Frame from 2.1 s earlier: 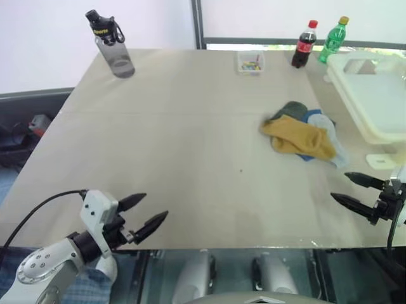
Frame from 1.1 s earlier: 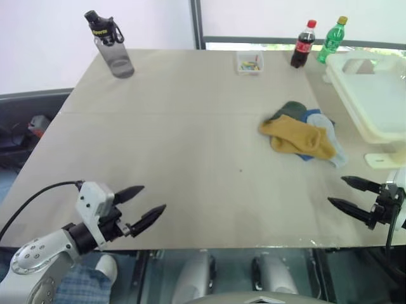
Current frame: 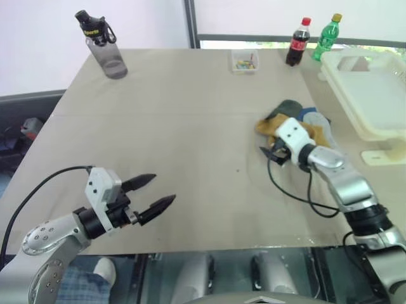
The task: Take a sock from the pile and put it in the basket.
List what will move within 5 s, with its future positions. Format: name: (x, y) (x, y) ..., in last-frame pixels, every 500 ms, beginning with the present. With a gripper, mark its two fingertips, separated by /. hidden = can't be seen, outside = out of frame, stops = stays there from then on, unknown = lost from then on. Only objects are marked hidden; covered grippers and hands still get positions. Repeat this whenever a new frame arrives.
mustard yellow sock: (293, 133) (291, 132) (279, 136) (234, 148) (209, 131) (247, 158) (247, 159) (247, 159) (247, 160) (245, 160) (236, 165)
blue sock: (298, 136) (296, 135) (294, 135) (295, 136) (297, 137) (290, 135) stops
right gripper: (277, 132)/(259, 147) (265, 129)/(255, 137) (253, 134)/(250, 137) (224, 147)/(221, 150) (219, 115)/(215, 119) (255, 153)/(251, 157) (253, 151)/(248, 155) (251, 149)/(245, 153) (256, 142)/(238, 151) (247, 152)/(243, 156) (238, 153)/(235, 155)

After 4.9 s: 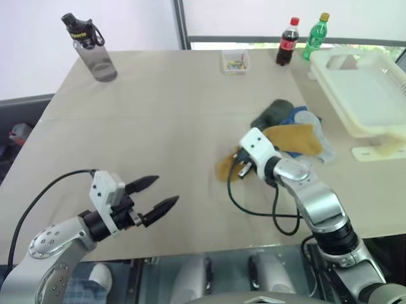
mustard yellow sock: (237, 164) (236, 167) (238, 174) (243, 176) (248, 179) (249, 179) (248, 183) (249, 184) (251, 182) (244, 187) (229, 184)
left gripper: (159, 176)/(180, 196) (159, 177)/(180, 197) (160, 177)/(180, 198) (161, 174)/(180, 195) (162, 172)/(181, 193) (162, 170)/(181, 192) (172, 171)/(188, 196) (180, 176)/(191, 204) (183, 179)/(191, 208) stops
right gripper: (237, 154)/(233, 156) (243, 147)/(240, 150) (254, 150)/(251, 153) (257, 155)/(253, 161) (260, 160)/(255, 169) (260, 164)/(254, 170) (254, 175)/(251, 178) (258, 171)/(256, 177) (268, 161)/(266, 171) (263, 175)/(260, 182) (250, 177)/(246, 181)

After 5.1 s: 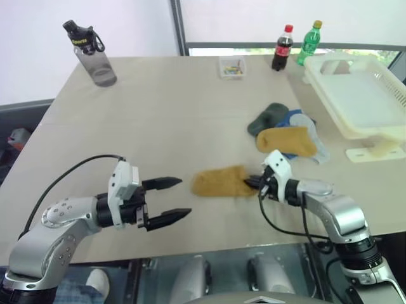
mustard yellow sock: (225, 182) (230, 189) (237, 195) (242, 194) (242, 193) (241, 193) (241, 193) (241, 194) (240, 194) stops
mustard yellow sock: (287, 141) (292, 142) (296, 142) (295, 141) (294, 141) (294, 141) (289, 142) (263, 148) (246, 152) (230, 155) (223, 156)
blue sock: (287, 137) (292, 138) (296, 139) (295, 137) (294, 137) (294, 137) (292, 136) (282, 137) (274, 141) (266, 145) (263, 146)
left gripper: (183, 181)/(192, 209) (182, 178)/(191, 207) (181, 173)/(190, 202) (177, 159)/(187, 188) (177, 159)/(187, 187) (176, 160)/(187, 188) (177, 161)/(187, 189) (178, 162)/(188, 190) (177, 159)/(189, 184) (175, 156)/(190, 178) (178, 155)/(194, 172)
right gripper: (247, 177)/(243, 181) (256, 177)/(250, 191) (270, 169)/(261, 191) (288, 139)/(274, 150) (278, 143)/(272, 148) (275, 137)/(261, 148) (264, 144)/(261, 147) (237, 149)/(233, 152) (237, 144)/(230, 153) (238, 139)/(227, 154) (247, 144)/(237, 157)

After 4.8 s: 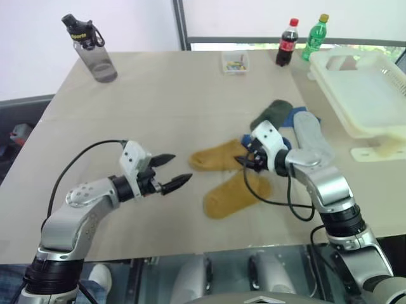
mustard yellow sock: (222, 156) (224, 156) (224, 156) (225, 156) (225, 157) (225, 161) (233, 180) (238, 189) (240, 190) stops
left gripper: (176, 155)/(193, 174) (180, 154)/(196, 169) (185, 154)/(201, 166) (196, 158)/(210, 166) (205, 163)/(207, 166) (209, 169)/(211, 171) (210, 189)/(213, 191) (215, 200)/(217, 202) (218, 201)/(220, 203) (221, 202)/(223, 205) (217, 199)/(222, 202)
right gripper: (246, 141)/(233, 157) (249, 149)/(242, 156) (250, 153)/(247, 155) (250, 153)/(246, 156) (247, 153)/(244, 156) (245, 156)/(242, 158) (259, 173)/(255, 174) (266, 175)/(260, 180) (270, 166)/(258, 179) (273, 156)/(256, 177) (274, 162)/(254, 183)

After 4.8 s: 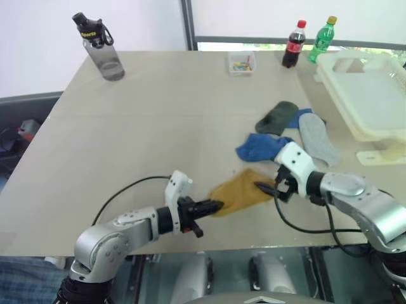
mustard yellow sock: (242, 194) (241, 191) (241, 189) (241, 189) (241, 188) (247, 187) (253, 185) (259, 182) (262, 181) (266, 181) (268, 181)
mustard yellow sock: (242, 191) (241, 189) (240, 187) (240, 187) (240, 186) (245, 185) (251, 183) (256, 180) (259, 179) (264, 179) (267, 179)
left gripper: (222, 202)/(224, 205) (208, 194)/(219, 199) (198, 186)/(215, 193) (208, 185)/(215, 187) (221, 182)/(223, 184) (232, 183)/(234, 185) (243, 185)/(245, 187) (252, 187)/(254, 189) (255, 186)/(257, 188) (262, 185)/(264, 187) (269, 183)/(271, 185)
right gripper: (274, 161)/(254, 183) (274, 163)/(254, 183) (269, 156)/(251, 178) (258, 166)/(241, 186) (254, 169)/(237, 187) (256, 168)/(239, 186) (258, 168)/(242, 186) (262, 165)/(246, 183) (279, 148)/(262, 169) (297, 143)/(277, 158) (293, 153)/(274, 163)

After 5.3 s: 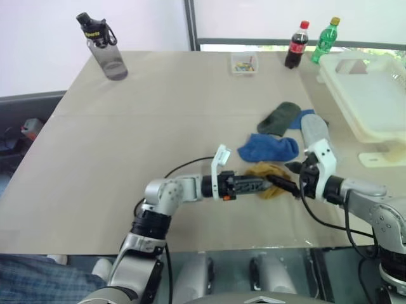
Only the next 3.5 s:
mustard yellow sock: (268, 181) (267, 181) (266, 179) (273, 170) (314, 128) (383, 97) (382, 107) (379, 106)
mustard yellow sock: (267, 179) (266, 179) (266, 178) (272, 169) (313, 127) (383, 96) (381, 106) (379, 105)
left gripper: (270, 182)/(272, 185) (263, 185)/(265, 187) (226, 161)/(236, 183) (223, 149)/(234, 173) (226, 123)/(240, 150) (228, 110)/(245, 139) (226, 110)/(244, 138) (216, 120)/(233, 146)
right gripper: (284, 165)/(266, 177) (284, 171)/(265, 182) (272, 177)/(269, 179) (279, 168)/(276, 170) (321, 125)/(318, 128) (390, 96)/(386, 99) (404, 92)/(396, 101) (337, 105)/(322, 118)

